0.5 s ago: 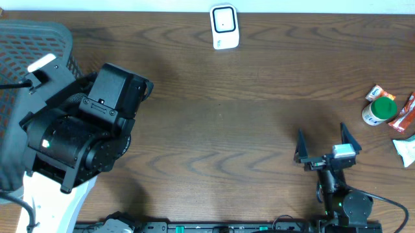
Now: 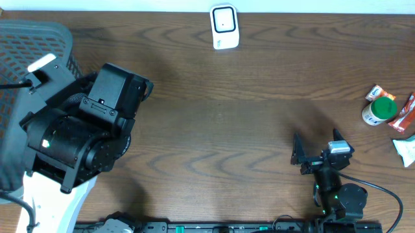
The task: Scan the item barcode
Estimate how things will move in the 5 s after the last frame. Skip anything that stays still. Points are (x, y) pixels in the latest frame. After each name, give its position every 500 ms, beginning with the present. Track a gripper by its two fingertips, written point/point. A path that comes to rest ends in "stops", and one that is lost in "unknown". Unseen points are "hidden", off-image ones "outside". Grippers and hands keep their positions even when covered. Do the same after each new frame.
robot's left gripper: (33, 114)/(78, 85) (33, 114)/(78, 85) (39, 115)/(84, 86) (54, 95)/(84, 59) (66, 122)/(98, 101) (82, 136)/(112, 121) (89, 139)/(121, 126) (92, 139)/(125, 129) stops

